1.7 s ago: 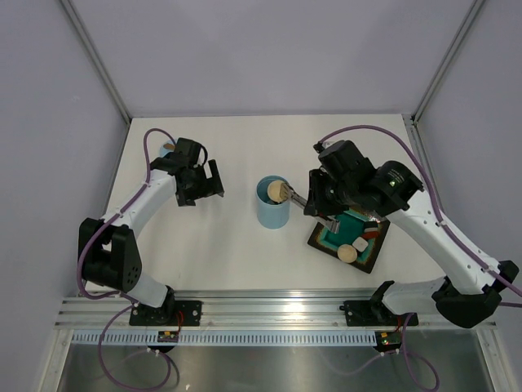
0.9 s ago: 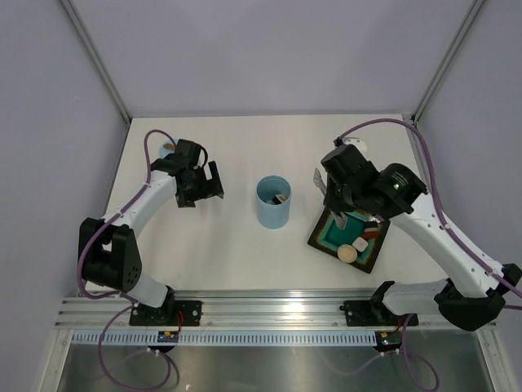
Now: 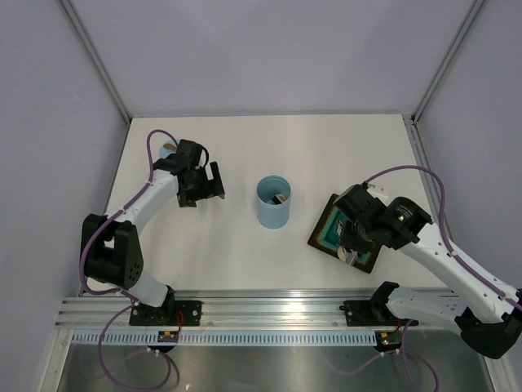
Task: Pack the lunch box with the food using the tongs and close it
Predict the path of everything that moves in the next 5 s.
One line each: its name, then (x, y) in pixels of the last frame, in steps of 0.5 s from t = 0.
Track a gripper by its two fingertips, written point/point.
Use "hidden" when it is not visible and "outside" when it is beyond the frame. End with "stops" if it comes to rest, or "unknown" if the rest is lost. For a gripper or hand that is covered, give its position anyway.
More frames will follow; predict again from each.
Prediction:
metal tongs: (346, 242) (361, 233) (371, 229) (370, 233) (368, 238) (366, 242) (365, 241) (364, 239) (363, 235) (356, 225) (341, 207)
black and white sushi roll: hidden hidden (371, 226) hidden hidden hidden hidden hidden hidden hidden (324, 201)
robot's right gripper: (340, 243)/(347, 245) (350, 221)/(357, 225) (370, 218)/(380, 225) (366, 225)/(379, 235) (363, 232)/(378, 242) (360, 236)/(375, 244) (358, 237)/(373, 245) (355, 235)/(369, 243) (357, 233)/(368, 239) (345, 228)/(357, 232) (338, 209)/(350, 212)

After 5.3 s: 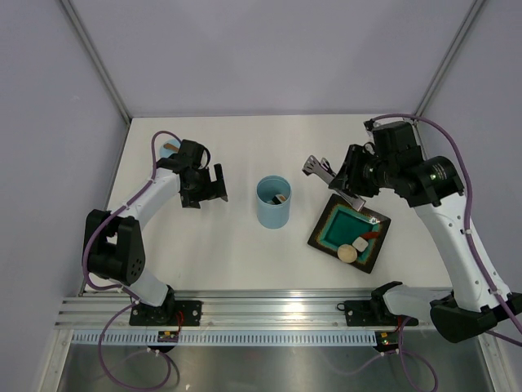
metal tongs: (334, 183) (308, 189) (304, 189) (303, 189) (306, 188) (339, 197) (349, 225) (352, 241) (357, 236) (358, 236) (360, 240)
black and white sushi roll: (308, 169) (278, 182) (274, 184) (273, 185) (268, 197) stops
robot's left gripper: (200, 206)/(226, 199) (200, 206)/(226, 199) (200, 206)/(225, 199) (199, 206)/(225, 199) (199, 206)/(225, 199) (198, 206)/(225, 199) (198, 205)/(224, 198) (198, 205)/(225, 198) (210, 194)/(237, 192) stops
robot's right gripper: (331, 185)/(342, 188) (304, 194)/(314, 194) (299, 194)/(312, 194) (299, 194)/(312, 194) (305, 192)/(307, 192) (341, 202)/(344, 203) (342, 228)/(349, 231) (343, 243)/(352, 245) (345, 233)/(355, 236) (348, 235)/(357, 239) (349, 239)/(358, 245)

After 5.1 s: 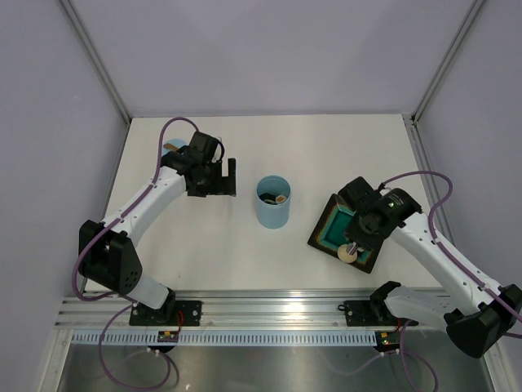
metal tongs: (360, 240) (366, 237) (366, 237) (365, 240) (361, 238) (355, 226) (347, 214) (339, 202) (325, 198) (311, 197) (306, 198)
red sausage piece: hidden hidden hidden hidden hidden hidden hidden (321, 191) (302, 188) (284, 187) (273, 193)
robot's right gripper: (349, 238)/(359, 244) (358, 231)/(369, 240) (358, 232)/(370, 242) (357, 237)/(369, 247) (359, 240)/(365, 245) (357, 217)/(363, 221) (352, 210)/(358, 213) (336, 202)/(342, 204) (319, 190)/(325, 192) (304, 193)/(309, 195) (300, 200)/(310, 202)

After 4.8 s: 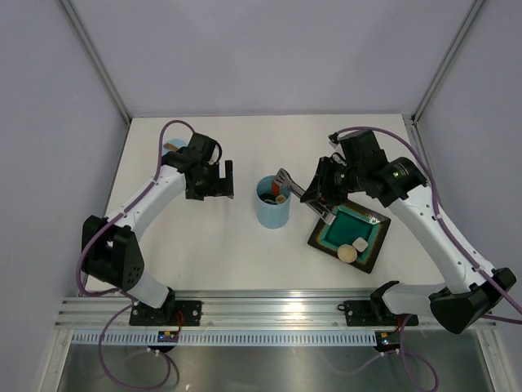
metal tongs: (305, 197) (307, 200) (316, 189) (317, 179) (319, 169) (315, 163) (305, 162) stops
red sausage piece: (275, 188) (271, 200) stops
robot's left gripper: (204, 198)/(232, 196) (203, 200)/(231, 198) (202, 201)/(230, 199) (203, 202)/(230, 199) (201, 200)/(228, 197) (192, 202)/(220, 198) (185, 202)/(214, 197) (178, 198)/(206, 190) (156, 148)/(176, 134) (160, 144)/(178, 129) (163, 150)/(178, 135)
robot's right gripper: (302, 199)/(308, 201) (302, 201)/(308, 203) (314, 191)/(318, 192) (355, 180)/(360, 182) (335, 163)/(339, 164) (308, 166)/(323, 167) (303, 143)/(329, 144) (325, 149)/(355, 154) (330, 167)/(358, 172) (332, 170)/(360, 176) (331, 182)/(359, 189)

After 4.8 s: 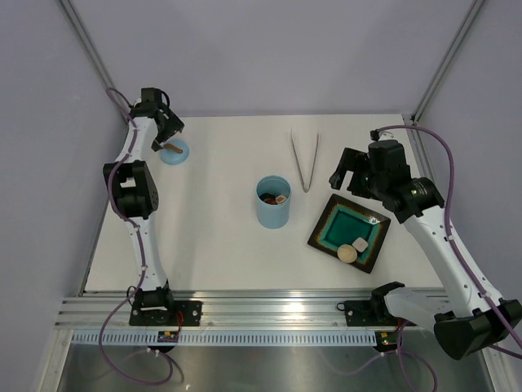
blue lid with brown handle: (174, 152) (171, 153) (169, 154) (179, 150) (226, 143) (262, 169) (272, 182) stops
robot's left gripper: (162, 147)/(178, 132) (165, 154)/(178, 140) (168, 151)/(170, 148) (167, 140)/(167, 140) (229, 138)/(230, 138) (264, 163)/(265, 163) (276, 177)/(276, 177) (277, 185)/(277, 185) (279, 184)/(279, 184) (274, 181)/(275, 181) (274, 181)/(274, 181)
robot's right gripper: (332, 179)/(359, 186) (332, 183)/(360, 191) (334, 185)/(361, 194) (334, 184)/(361, 194) (335, 184)/(362, 196) (337, 186)/(364, 199) (338, 187)/(365, 201) (339, 188)/(366, 202) (339, 188)/(365, 202) (337, 189)/(364, 202) (310, 177)/(335, 185)

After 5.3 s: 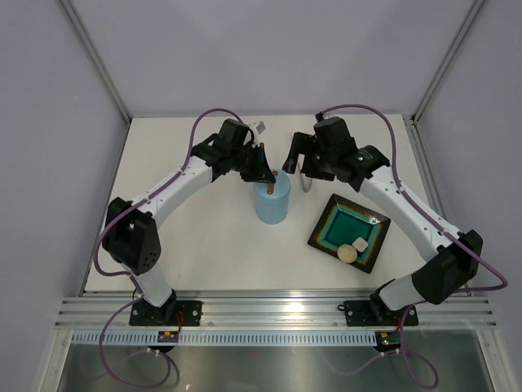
robot's left gripper: (273, 180)/(274, 180) (272, 180)/(272, 180) (269, 180)/(274, 179) (258, 179)/(273, 178) (220, 161)/(235, 157) (209, 170)/(223, 165) (210, 169)/(224, 164) (209, 169)/(223, 164) (209, 170)/(223, 164) (209, 174)/(223, 168) (209, 176)/(223, 171)
robot's right gripper: (285, 168)/(310, 173) (279, 179)/(304, 183) (283, 178)/(309, 182) (288, 173)/(315, 178) (267, 169)/(296, 169) (256, 182)/(283, 179) (255, 177)/(283, 173) (256, 192)/(283, 187) (251, 171)/(280, 165) (249, 189)/(273, 183) (243, 166)/(268, 161)

